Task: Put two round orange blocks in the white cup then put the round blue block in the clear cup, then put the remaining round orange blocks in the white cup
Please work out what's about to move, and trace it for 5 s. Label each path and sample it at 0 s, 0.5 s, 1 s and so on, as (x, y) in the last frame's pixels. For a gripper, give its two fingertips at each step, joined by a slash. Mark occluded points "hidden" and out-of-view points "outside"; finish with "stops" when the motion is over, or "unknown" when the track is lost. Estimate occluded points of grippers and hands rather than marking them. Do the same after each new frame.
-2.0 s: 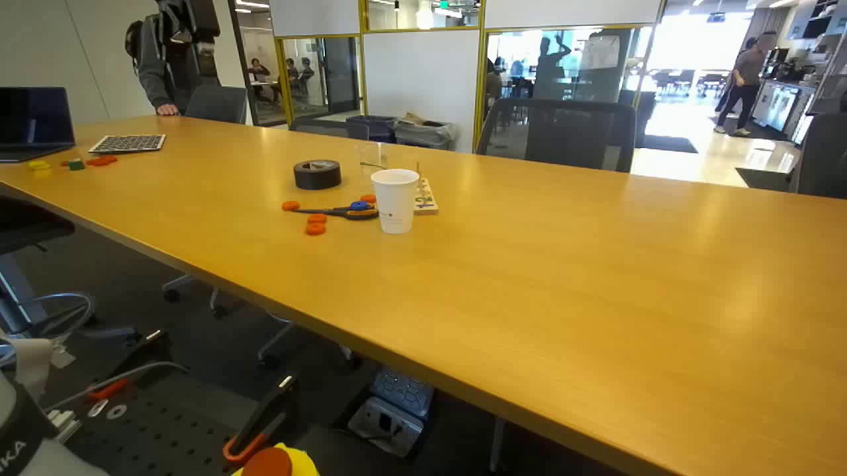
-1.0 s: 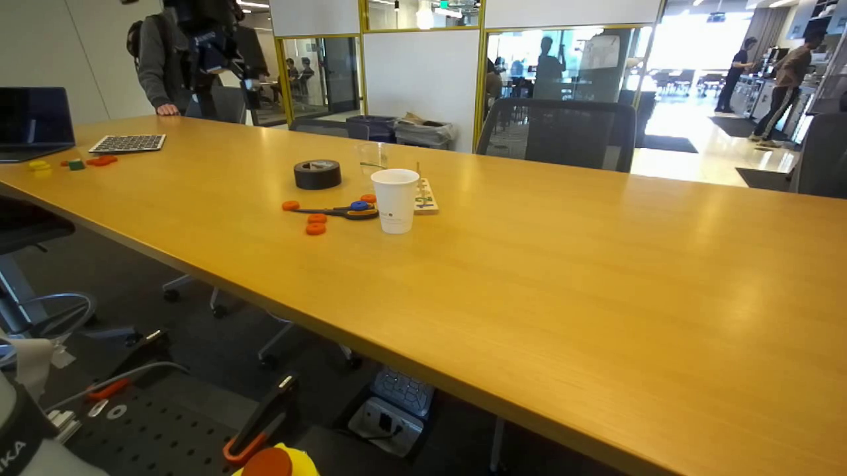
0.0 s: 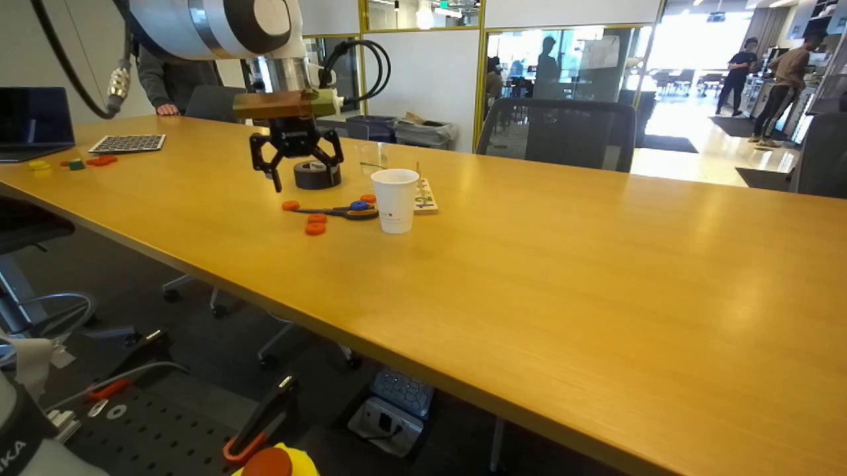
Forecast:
round orange block: (315, 229) (315, 229) (315, 229) (316, 229) (318, 229) (319, 229) (333, 199) (348, 166) (375, 148) (388, 157) hidden
gripper: (330, 185)/(282, 191) (331, 207)/(285, 211) (341, 218)/(297, 222) (344, 224)/(299, 228) (341, 224)/(297, 228) (334, 227)/(308, 230) (332, 225)/(312, 227) (340, 169)/(321, 172) (386, 147)/(366, 151) (400, 164)/(379, 167) (403, 166)/(373, 169)

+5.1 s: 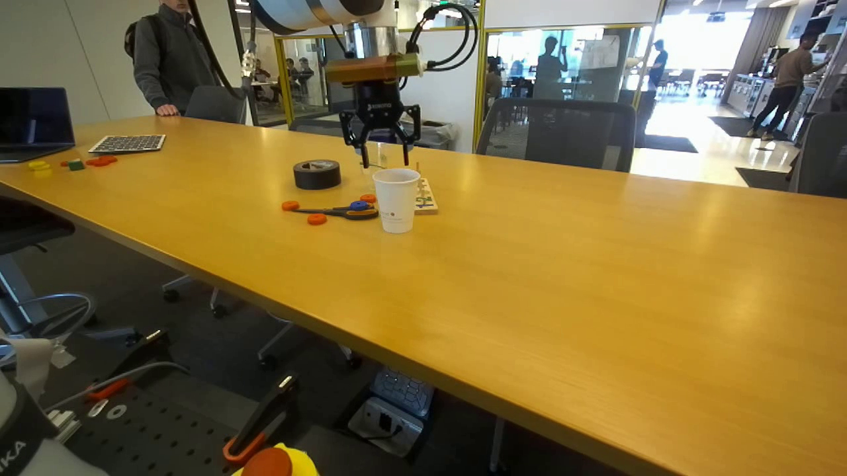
round orange block: (316, 219) (316, 219) (316, 219) (316, 219) (316, 219) (316, 219) (317, 219) (323, 213) (349, 192) (375, 172) (390, 160)
gripper: (406, 165)/(370, 168) (368, 163)/(324, 166) (326, 190)/(285, 188) (331, 207)/(294, 202) (337, 216)/(301, 211) (336, 218)/(300, 214) (328, 222)/(308, 220) (331, 213)/(315, 211) (366, 160)/(350, 159) (400, 157)/(386, 155) (397, 166)/(385, 164)

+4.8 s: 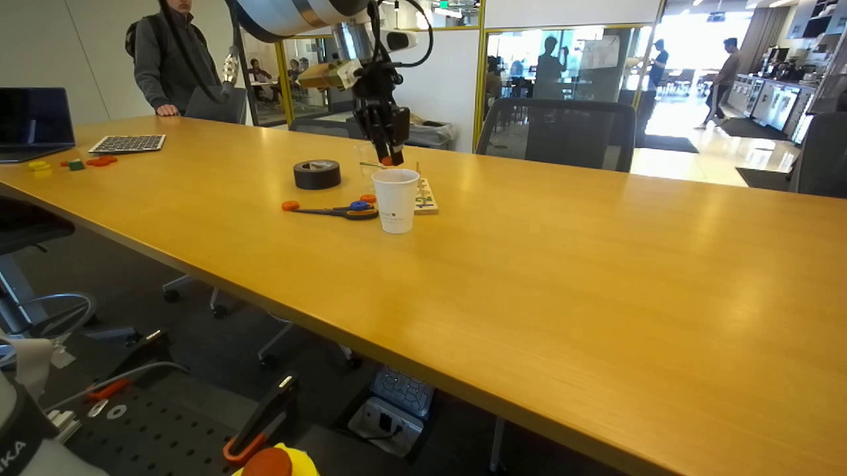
round blue block: (359, 206) (359, 206) (359, 206) (359, 206) (359, 206) (359, 206) (359, 206) (359, 206) (359, 206) (362, 200) (370, 159)
gripper: (399, 164)/(386, 162) (399, 167)/(382, 164) (398, 162)/(370, 158) (375, 171)/(338, 170) (365, 186)/(324, 186) (372, 200)/(332, 201) (376, 205)/(336, 206) (378, 205)/(338, 206) (372, 208)/(348, 209) (372, 203)/(354, 204) (380, 161)/(363, 163)

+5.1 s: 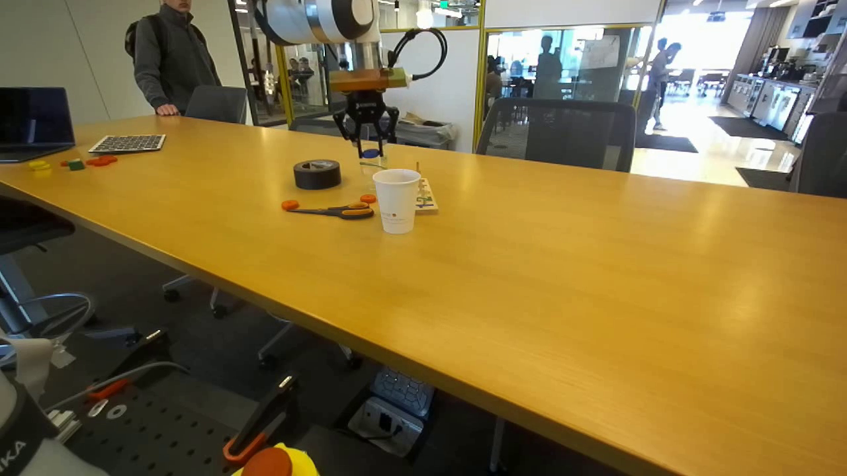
round blue block: (371, 153) (367, 146) (364, 139) (367, 162) (371, 183) stops
gripper: (381, 156)/(363, 158) (379, 136)/(362, 138) (374, 141)/(357, 142) (378, 142)/(361, 144) (391, 136)/(356, 138) (388, 133)/(351, 134) (384, 172)/(348, 173) (384, 201)/(348, 201) (386, 201)/(350, 201) (385, 201)/(353, 201) (377, 200)/(361, 200)

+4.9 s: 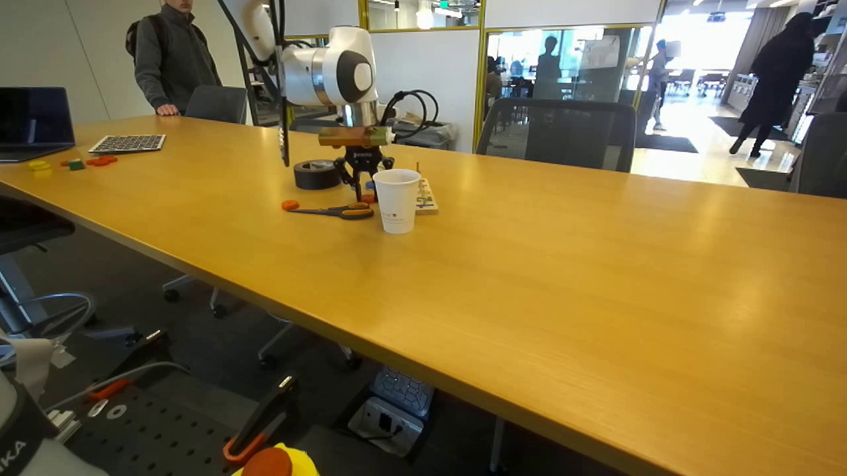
round orange block: (368, 198) (372, 176) (377, 158) (381, 148) (382, 165) hidden hidden hidden hidden hidden hidden
gripper: (377, 200)/(361, 200) (380, 182)/(364, 183) (394, 139)/(378, 141) (393, 148)/(377, 151) (393, 166)/(377, 168) (397, 172)/(374, 174) (391, 158)/(355, 161) (337, 163)/(298, 167) (307, 170)/(266, 177) (295, 189)/(254, 194) (303, 198)/(263, 202)

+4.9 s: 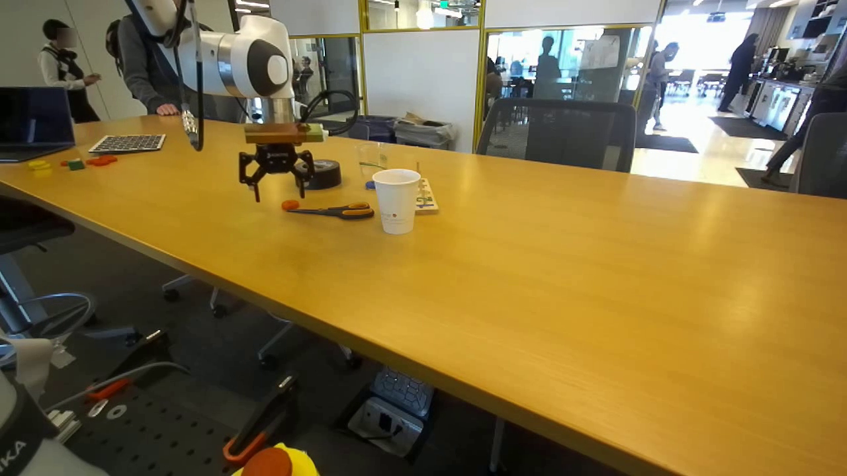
round orange block: (290, 205) (290, 205) (290, 205) (290, 205) (304, 193) (332, 172) (356, 169) (381, 165) hidden hidden hidden
gripper: (301, 197)/(260, 201) (306, 199)/(267, 202) (307, 200)/(268, 203) (300, 203)/(281, 205) (306, 200)/(289, 202) (353, 155)/(336, 157) (394, 141)/(377, 143) (403, 158)/(385, 159) (406, 168)/(388, 168) (413, 162)/(376, 162) (369, 126)/(320, 126)

